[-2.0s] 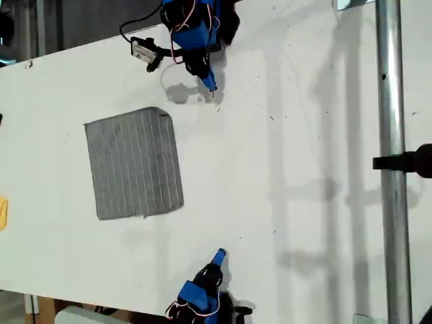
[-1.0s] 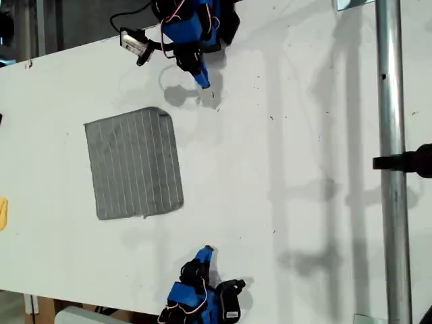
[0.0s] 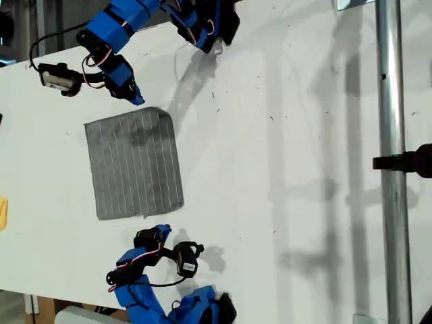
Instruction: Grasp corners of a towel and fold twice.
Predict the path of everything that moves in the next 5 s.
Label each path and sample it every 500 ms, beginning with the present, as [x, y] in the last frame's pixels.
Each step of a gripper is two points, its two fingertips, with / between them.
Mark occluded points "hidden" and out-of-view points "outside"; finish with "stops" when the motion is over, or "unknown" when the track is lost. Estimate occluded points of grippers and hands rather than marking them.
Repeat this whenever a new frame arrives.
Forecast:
gray striped towel: [134, 163] [134, 163] [134, 163] [135, 164] [135, 166] [136, 167] [136, 167] [136, 167] [145, 168] [155, 170] [173, 174]
robot's left gripper: [166, 220]/[166, 220] [160, 218]/[160, 218] [160, 219]/[160, 219] [162, 220]/[162, 220] [162, 221]/[162, 221] [166, 215]/[164, 228] [166, 204]/[161, 219] [175, 202]/[171, 216] [176, 204]/[176, 204] [190, 210]/[189, 211] [213, 237]/[213, 238]
robot's right gripper: [139, 96]/[139, 96] [128, 98]/[131, 114] [142, 103]/[146, 120] [157, 106]/[161, 122] [161, 114]/[162, 117] [162, 116]/[162, 117] [162, 116]/[162, 116] [162, 116]/[162, 116] [164, 118]/[164, 118] [190, 119]/[190, 120] [229, 119]/[229, 120]

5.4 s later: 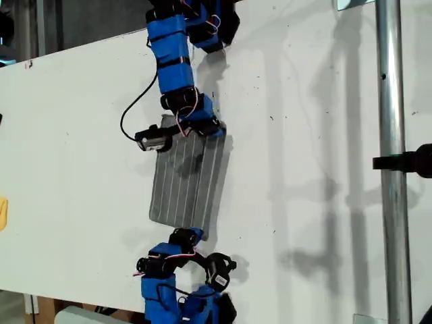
gray striped towel: [188, 177] [174, 169] [163, 165] [161, 165] [166, 163] [166, 164] [167, 163] [169, 163] [168, 167] [167, 171] [167, 164]
robot's left gripper: [201, 233]/[201, 233] [168, 213]/[168, 213] [142, 213]/[142, 213] [150, 215]/[150, 216] [170, 212]/[169, 215] [167, 220]/[164, 229] [164, 232]/[162, 243] [194, 253]/[194, 261] [209, 242]/[209, 245] stops
robot's right gripper: [216, 123]/[216, 123] [175, 118]/[175, 118] [136, 115]/[136, 115] [152, 116]/[152, 116] [173, 109]/[173, 109] [174, 113]/[177, 124] [179, 80]/[180, 102] [199, 61]/[189, 89] [192, 81]/[184, 105] [183, 97]/[179, 120] [169, 120]/[168, 124]

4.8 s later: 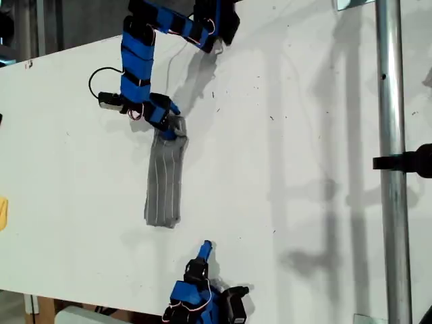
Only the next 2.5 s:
gray striped towel: [166, 173] [168, 152] [190, 122] [181, 155] stops
robot's right gripper: [176, 113]/[171, 130] [174, 103]/[173, 103] [181, 77]/[181, 78] [164, 150]/[162, 160] [150, 127]/[147, 130] [205, 84]/[204, 86]

